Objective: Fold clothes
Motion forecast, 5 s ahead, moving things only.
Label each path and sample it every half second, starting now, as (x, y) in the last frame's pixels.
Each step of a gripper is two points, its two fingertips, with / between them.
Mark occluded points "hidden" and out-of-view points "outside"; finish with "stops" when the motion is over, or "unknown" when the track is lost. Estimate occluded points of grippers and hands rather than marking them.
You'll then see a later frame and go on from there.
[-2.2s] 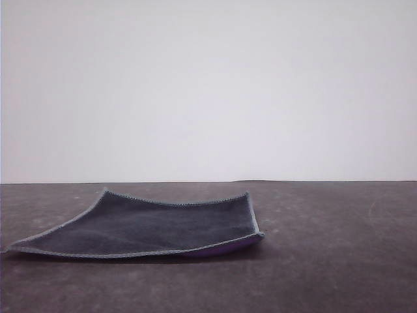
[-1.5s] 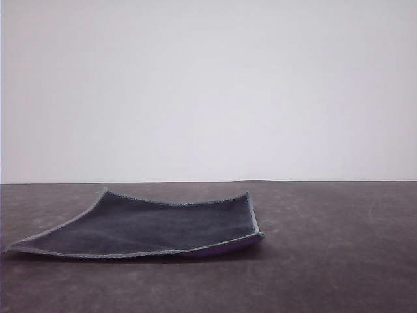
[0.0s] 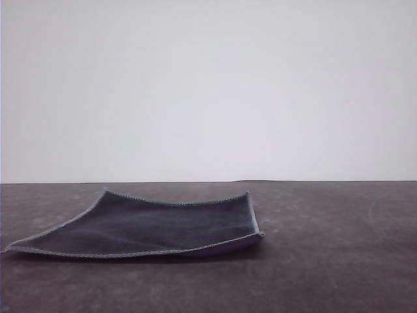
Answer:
purple and gray cloth: (151, 228) (151, 228) (151, 228) (151, 228) (151, 228) (151, 228) (151, 228) (151, 227) (151, 226) (150, 222) (148, 217)
robot's left gripper: outside (23, 99)/(24, 99) (46, 124)/(47, 124) (37, 131)/(58, 118) (60, 178)/(79, 164) (91, 194)/(106, 180) (112, 198)/(126, 183) (120, 195)/(125, 189) (118, 196)/(118, 196) (104, 183)/(104, 183) (84, 184)/(84, 184)
robot's right gripper: outside (370, 86)/(370, 86) (334, 132)/(334, 132) (312, 121)/(339, 140) (259, 159)/(283, 181) (237, 171)/(258, 192) (218, 186)/(237, 207) (229, 195)/(234, 200) (232, 194)/(232, 195) (233, 179)/(234, 179) (242, 183)/(242, 183)

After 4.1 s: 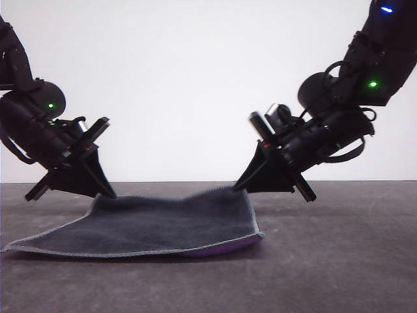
purple and gray cloth: (151, 226) (150, 221) (148, 216) (146, 215) (144, 223) (142, 234) stops
robot's left gripper: (113, 199)/(113, 199) (100, 184)/(100, 184) (80, 182)/(80, 182) (67, 176)/(69, 174) (58, 186)/(75, 162) (58, 180)/(75, 156) (21, 126)/(38, 112) outside/(9, 95) outside outside outside
robot's right gripper: (233, 190)/(233, 190) (233, 182)/(233, 182) (242, 182)/(242, 182) (241, 187)/(244, 194) (236, 171)/(252, 206) (242, 173)/(260, 206) (328, 132)/(355, 147) (303, 193)/(332, 219) (247, 206)/(271, 238) (231, 211)/(243, 229) (223, 213)/(223, 214)

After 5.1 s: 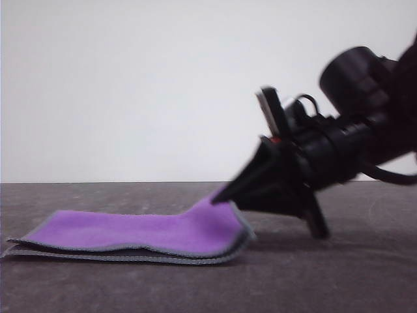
purple and gray cloth: (141, 234) (110, 216) (102, 217) (96, 220) (93, 223) (93, 227) stops
robot's right gripper: (211, 204)/(211, 204) (128, 129)/(128, 130) (69, 172)/(69, 173) (64, 186)/(64, 187) (49, 167)/(69, 199) (55, 110)/(69, 145) (252, 130)/(274, 144) (356, 95)/(382, 102) (377, 119)/(391, 122) (384, 120)/(384, 120) (384, 120)/(384, 120)

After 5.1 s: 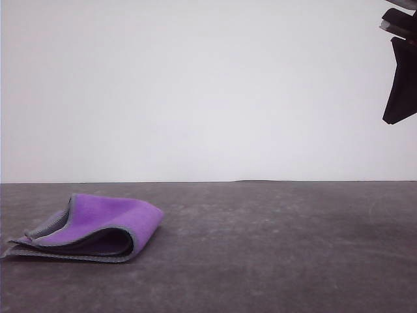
robot's right gripper: (384, 120)/(384, 120) (384, 120)/(384, 120) (384, 120)/(384, 120) (384, 120)/(384, 120) (384, 120)/(384, 120) (384, 120)/(384, 120) outside outside outside outside outside

